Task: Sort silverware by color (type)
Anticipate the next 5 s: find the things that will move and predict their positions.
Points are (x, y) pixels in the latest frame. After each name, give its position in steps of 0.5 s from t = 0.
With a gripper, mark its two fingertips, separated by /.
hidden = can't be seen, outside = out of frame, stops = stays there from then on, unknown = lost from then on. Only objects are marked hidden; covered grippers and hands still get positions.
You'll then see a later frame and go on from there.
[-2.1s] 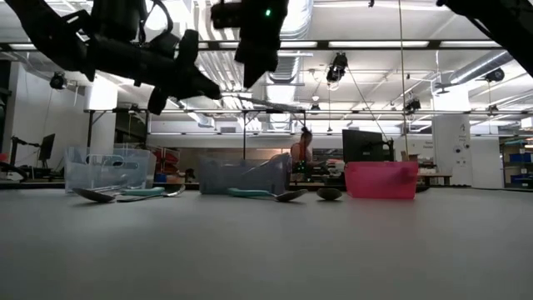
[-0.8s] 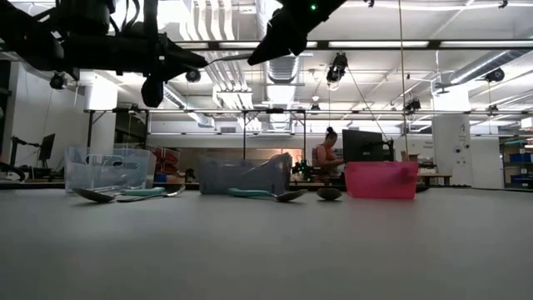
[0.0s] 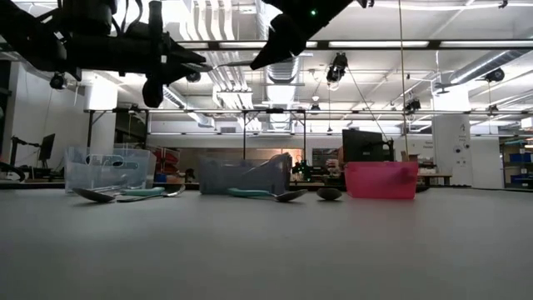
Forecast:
gray-handled fork: (234, 64) (254, 101) (261, 132) (259, 146) (255, 155) (253, 168) stops
robot's left gripper: (203, 65)/(203, 60) (196, 82)/(201, 70) (192, 91)/(199, 80) (192, 95)/(199, 84) (192, 96)/(199, 85) (192, 96)/(199, 85) (196, 100)/(202, 87) (197, 91)/(200, 75) (197, 79)/(198, 59) (187, 52)/(182, 25) (184, 46)/(179, 19)
robot's right gripper: (252, 69)/(252, 69) (271, 93)/(272, 93) (274, 132)/(275, 132) (264, 146)/(265, 146) (261, 155)/(262, 155) (260, 161)/(264, 162) (257, 124)/(259, 125) (272, 97)/(273, 99) (278, 97)/(280, 99) (286, 108)/(289, 112) (273, 150)/(283, 151)

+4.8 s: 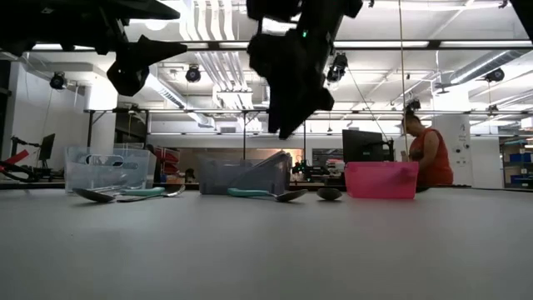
teal-handled spoon: (266, 194) (266, 194) (266, 194) (267, 196) (268, 199) (272, 199) (300, 201) (329, 203) (354, 205) (365, 203) (374, 202)
robot's left gripper: (184, 46)/(179, 19) (185, 41)/(179, 15) (185, 39)/(179, 14) (185, 40)/(179, 16) (171, 113)/(166, 100) (179, 139)/(175, 130) (172, 101)/(167, 90) (163, 84)/(159, 73) (163, 91)/(160, 82) (167, 92)/(164, 83) (175, 93)/(173, 84)
robot's right gripper: (273, 132)/(282, 137) (262, 184)/(275, 182) (260, 203)/(272, 200) (270, 208)/(271, 208) (289, 214)/(287, 212) (292, 195)/(288, 191) (214, 164)/(219, 163) (208, 194)/(208, 194) (374, 205)/(374, 205) (333, 146)/(333, 146) (316, 153)/(316, 153)

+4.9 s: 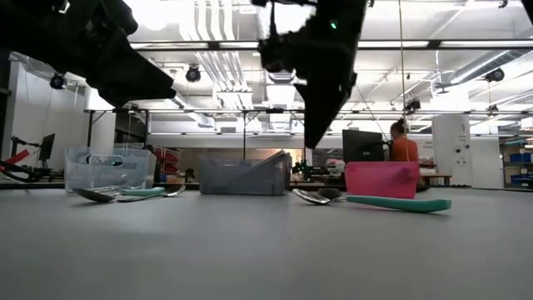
teal-handled spoon: (374, 202) (374, 202) (374, 202) (374, 202) (371, 202) (352, 156) (333, 114) (356, 113) (390, 134) (384, 149) (383, 152)
robot's left gripper: (173, 92)/(171, 83) (178, 96)/(177, 87) (179, 94)/(177, 85) (179, 94)/(177, 85) (180, 92)/(180, 84) (181, 91)/(180, 82) (189, 36)/(189, 32) (187, 33)/(188, 32) (188, 29)/(190, 26) stops
robot's right gripper: (312, 146)/(312, 146) (344, 171)/(344, 171) (351, 180)/(354, 180) (350, 197)/(354, 194) (362, 220)/(363, 219) (339, 165)/(340, 166) (306, 104)/(307, 105) (363, 119)/(365, 119) (385, 142)/(387, 141) (385, 156)/(386, 156) (379, 159)/(381, 159)

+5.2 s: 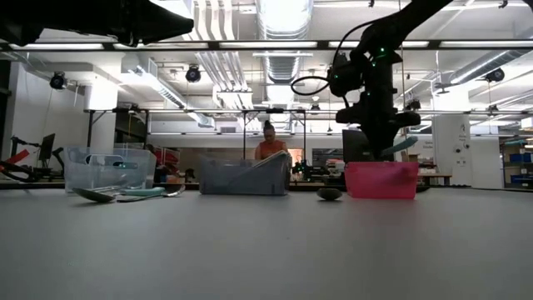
teal-handled spoon: (383, 152) (384, 163) (383, 174) stops
robot's left gripper: (190, 27)/(191, 24) (190, 27)/(191, 24) (190, 27)/(191, 24) (190, 30)/(191, 26) (188, 65)/(187, 52) (191, 103)/(193, 90) (217, 105)/(223, 96) (199, 137)/(207, 132) (122, 182)/(129, 182) (137, 174)/(148, 174) (148, 165)/(159, 166)
robot's right gripper: (379, 159)/(381, 159) (379, 168)/(381, 168) (378, 175)/(381, 175) (362, 157)/(371, 158) (304, 90)/(309, 94) (280, 42)/(282, 46) (278, 38)/(280, 41) stops

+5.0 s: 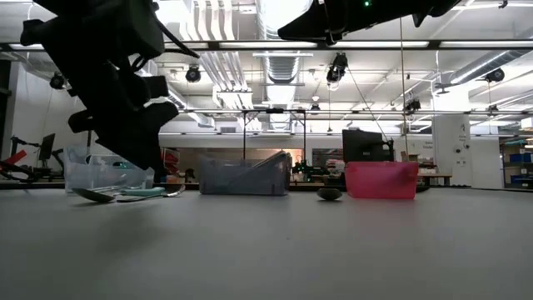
robot's left gripper: (148, 165)/(159, 166) (149, 190)/(161, 195) (162, 188)/(174, 193) (146, 181)/(159, 186) (144, 181)/(163, 187) (147, 184)/(166, 189) (151, 189)/(171, 193) (159, 178)/(174, 180) (156, 156)/(165, 157) (151, 176)/(160, 180) (152, 193)/(164, 198)
robot's right gripper: (277, 34)/(279, 37) (277, 34)/(279, 37) (277, 35)/(279, 37) (277, 36)/(279, 38) (277, 36)/(279, 38) (277, 36)/(279, 38) (277, 36)/(279, 38) (289, 65)/(292, 65) (300, 82)/(302, 81) stops

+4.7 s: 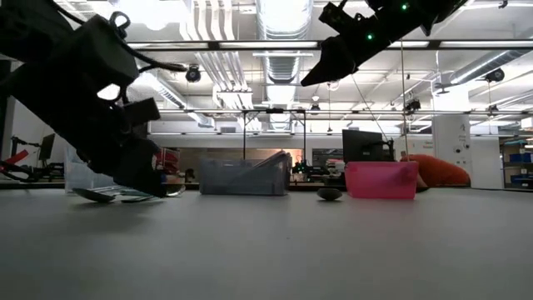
all-metal fork: (156, 197) (164, 197) (169, 197) (171, 197) (171, 197) (172, 197) (172, 191) (159, 190) (143, 203) stops
robot's left gripper: (153, 185)/(163, 191) (153, 197)/(163, 200) (160, 195)/(164, 196) (168, 186)/(176, 188) (169, 192)/(179, 194) (170, 198)/(177, 200) (173, 194)/(173, 194) (168, 181)/(168, 181) (151, 199)/(153, 199) (171, 173)/(179, 173) (175, 193)/(184, 196)

